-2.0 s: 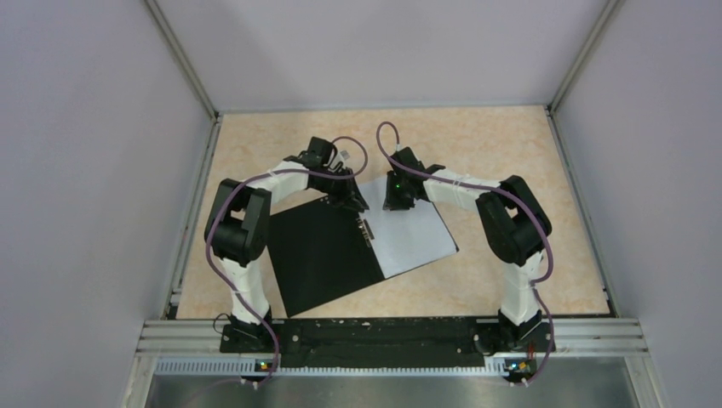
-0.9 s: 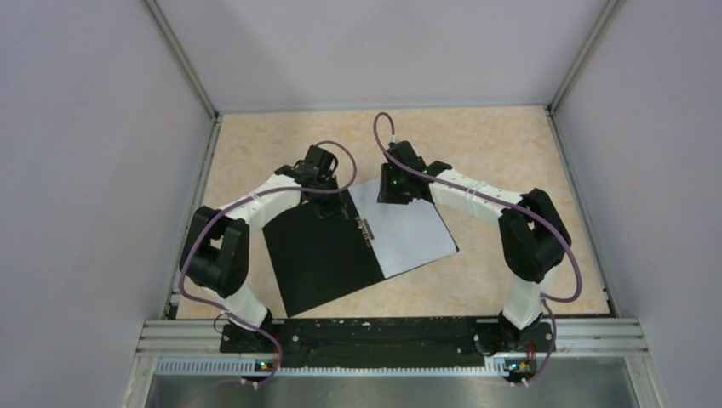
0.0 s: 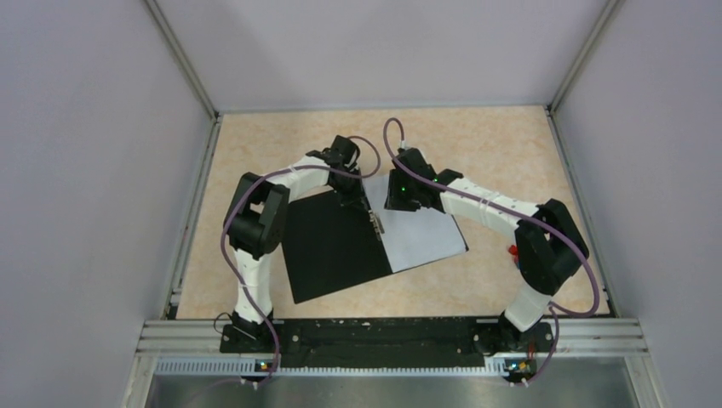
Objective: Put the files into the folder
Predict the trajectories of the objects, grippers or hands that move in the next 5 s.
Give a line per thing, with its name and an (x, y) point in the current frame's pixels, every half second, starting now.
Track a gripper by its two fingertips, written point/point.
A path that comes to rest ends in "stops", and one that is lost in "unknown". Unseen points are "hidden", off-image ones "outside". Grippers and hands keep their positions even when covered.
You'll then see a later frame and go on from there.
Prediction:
robot's left gripper: (367, 209)/(367, 209) (373, 202)/(373, 202) (360, 206)/(360, 205) (355, 220)/(355, 220) (351, 222)/(351, 222) stops
robot's right gripper: (386, 206)/(394, 206) (380, 204)/(390, 205) (373, 219)/(383, 218) (369, 209)/(378, 209) (374, 217)/(378, 216) (375, 223)/(378, 223) (377, 228)/(379, 227) stops

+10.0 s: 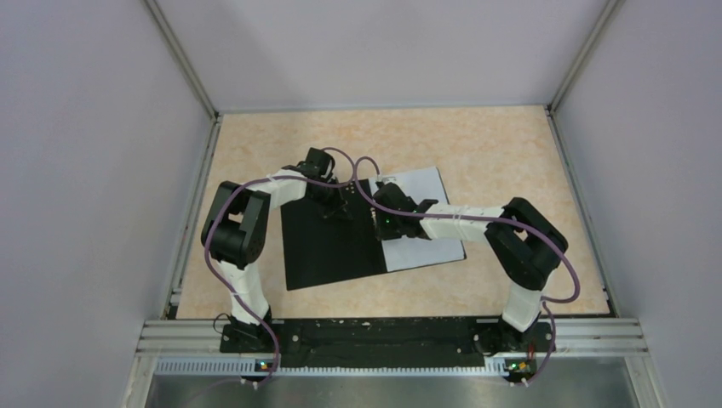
teal folder with black lining: (370, 227) (370, 227) (370, 227) (370, 227) (370, 227) (370, 227) (371, 220) (373, 218) (373, 219) (373, 216) (398, 219)
robot's left gripper: (351, 218)/(351, 218) (352, 216)/(352, 216) (335, 196)/(337, 195) (302, 203)/(306, 200) (291, 210)/(295, 207) (269, 222)/(286, 209) (279, 229)/(299, 212) (290, 229)/(310, 210) (296, 209)/(313, 190) (302, 181)/(319, 163) (333, 171)/(354, 157)
robot's right gripper: (378, 235)/(381, 235) (395, 240)/(402, 239) (377, 214)/(385, 212) (374, 223)/(382, 221) (372, 224)/(377, 223) (376, 222)/(377, 222) (379, 209)/(379, 209) (381, 206)/(381, 206) (381, 216)/(381, 216) (365, 215)/(370, 215) (421, 196)/(440, 202)

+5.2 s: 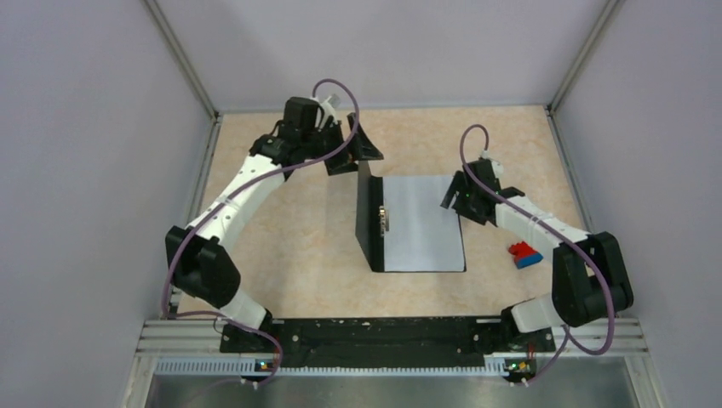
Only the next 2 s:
robot's left gripper: (360, 168)/(382, 156) (396, 185)/(417, 174) (408, 174)/(429, 165) (357, 174)/(383, 167) (307, 183)/(337, 177)
robot's right gripper: (444, 204)/(467, 214) (468, 203)/(491, 218) (472, 196)/(497, 211) (461, 181)/(493, 194) (446, 190)/(477, 200)

